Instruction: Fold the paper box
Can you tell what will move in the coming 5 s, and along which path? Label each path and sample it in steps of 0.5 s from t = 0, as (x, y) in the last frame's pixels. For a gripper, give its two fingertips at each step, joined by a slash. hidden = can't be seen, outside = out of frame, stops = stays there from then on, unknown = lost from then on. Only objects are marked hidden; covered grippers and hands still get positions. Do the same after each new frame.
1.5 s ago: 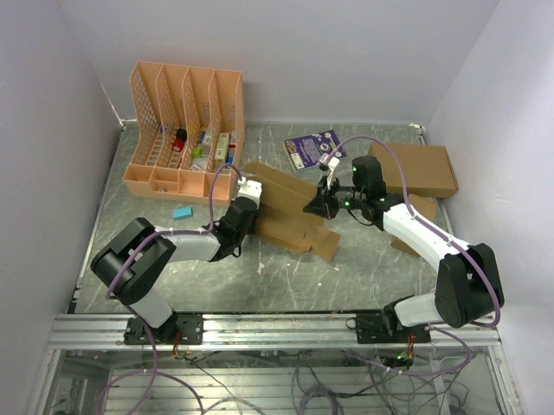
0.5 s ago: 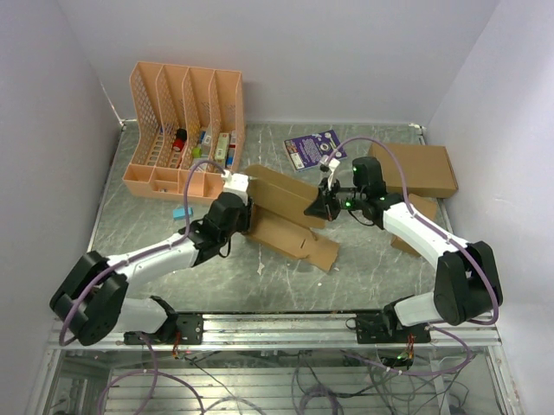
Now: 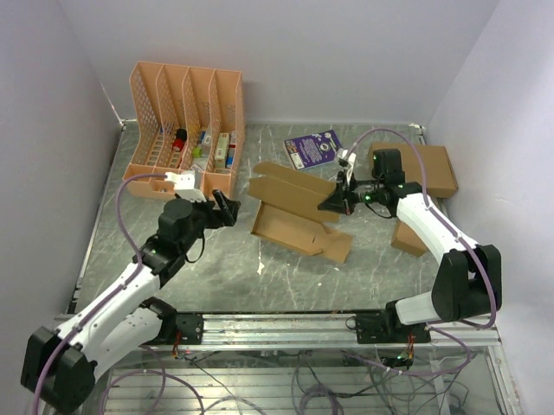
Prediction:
brown cardboard paper box: (296, 212) (298, 221) (300, 231) (301, 234) (300, 231) (301, 228) (299, 222) (292, 214) (291, 213) (290, 209) (292, 206)
robot's left gripper: (215, 203)/(238, 202) (225, 190)/(243, 196) (237, 191)/(253, 207) (255, 194)/(266, 210) (273, 204)/(278, 218) (273, 214)/(274, 218) (267, 211)/(267, 211) (260, 215)/(260, 215) (261, 214)/(261, 214) (263, 212)/(263, 212) (265, 209)/(265, 209)
robot's right gripper: (318, 206)/(318, 206) (323, 214)/(323, 214) (325, 221)/(325, 221) (320, 225)/(320, 224) (320, 217)/(320, 216) (320, 214)/(320, 213) (335, 200)/(336, 187) (339, 211)/(340, 188) (322, 205)/(323, 192) (315, 202)/(316, 196) (311, 201)/(312, 200)

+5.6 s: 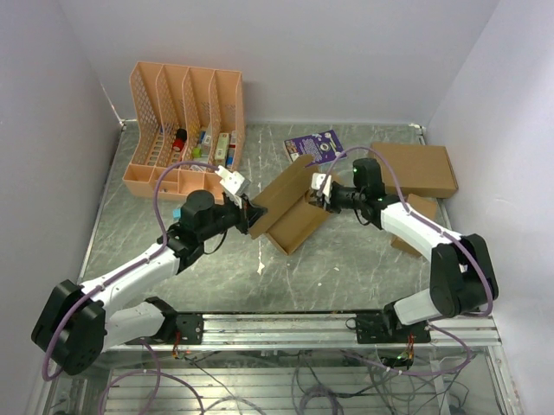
robot's right gripper: (310, 202)/(310, 196) (331, 204)/(340, 185) (324, 202)/(335, 196) (319, 200)/(323, 197) (312, 211)/(313, 210) (334, 199)/(342, 182) (337, 188)/(348, 167) (331, 186)/(338, 171) (332, 184)/(333, 183) (333, 185)/(333, 184) (320, 197)/(320, 196)

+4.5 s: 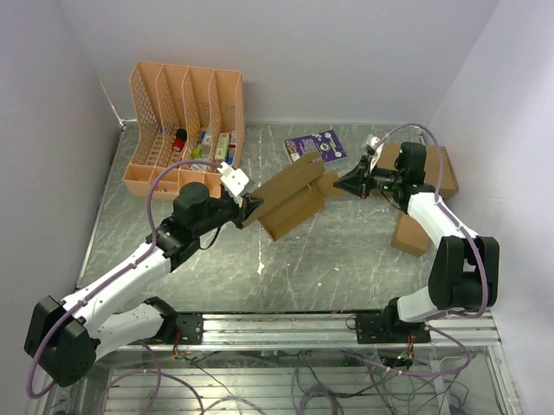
brown cardboard paper box: (292, 196) (288, 199) (284, 201) (281, 203) stops
robot's left gripper: (262, 200)/(262, 200) (264, 202)/(264, 202) (269, 213)/(269, 213) (264, 199)/(264, 199) stops
robot's right gripper: (333, 184)/(334, 183) (320, 197)/(321, 196) (318, 205)/(318, 204) (308, 196)/(309, 195) (306, 196)/(307, 195) (301, 203)/(306, 194) (301, 207)/(304, 196) (302, 202)/(301, 193) (311, 221)/(308, 207) (311, 199)/(311, 198) (311, 194)/(312, 192)

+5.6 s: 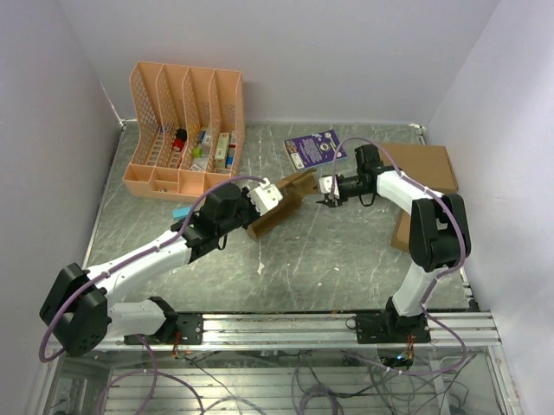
robot's right gripper: (316, 202)/(314, 190) (334, 179)/(335, 175) (312, 181)/(312, 180) (308, 190)/(308, 188) (302, 199)/(303, 195) (302, 205)/(303, 200) (303, 208)/(304, 202) (305, 206)/(306, 206) (301, 206)/(303, 202) (297, 208)/(299, 202) (294, 208)/(297, 202)

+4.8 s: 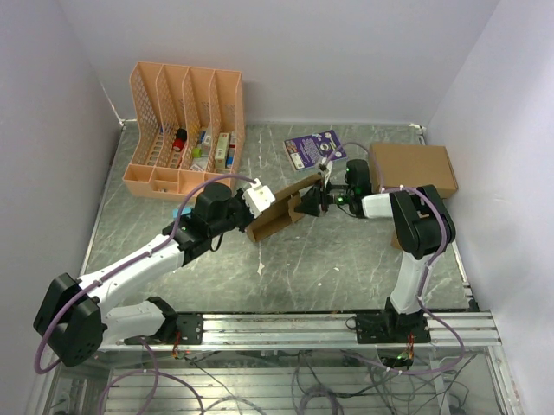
brown cardboard paper box: (276, 210) (278, 210) (278, 209) (273, 213) (268, 218) (266, 225) (269, 228) (269, 228) (268, 225) (270, 222) (277, 237)
robot's left gripper: (262, 207)/(262, 207) (263, 208)/(263, 208) (264, 209)/(264, 209) (263, 209)/(263, 209) (257, 217)/(257, 217) (256, 227)/(256, 227) (264, 241)/(264, 241) (262, 242)/(262, 242) (262, 244)/(262, 244) (258, 226)/(267, 233) (226, 220)/(251, 228)
robot's right gripper: (294, 209)/(297, 202) (293, 206)/(297, 200) (295, 200)/(297, 197) (286, 202)/(288, 200) (277, 207)/(278, 205) (277, 216)/(279, 215) (281, 226)/(284, 222) (275, 226)/(280, 220) (276, 223)/(277, 222) (274, 200)/(275, 199) (296, 222)/(296, 221)

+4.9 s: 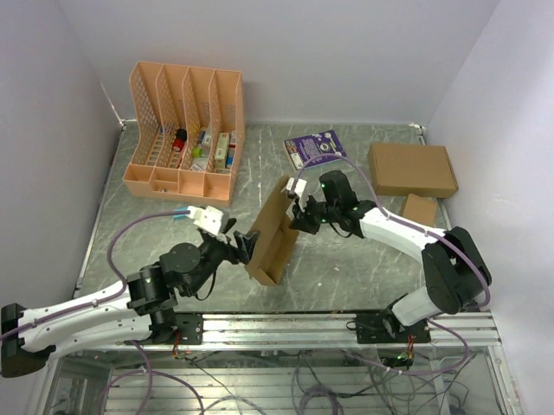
brown cardboard paper box: (274, 235) (286, 241) (299, 246) (299, 247) (298, 248) (297, 248) (297, 247) (297, 247) stops
robot's left gripper: (237, 219)/(259, 229) (218, 224)/(246, 228) (226, 226)/(254, 227) (252, 227)/(275, 226) (271, 231)/(271, 231) (271, 231)/(271, 231) (274, 230)/(274, 230) stops
robot's right gripper: (290, 226)/(290, 224) (313, 230)/(313, 229) (331, 234)/(331, 233) (330, 235)/(330, 233) stops

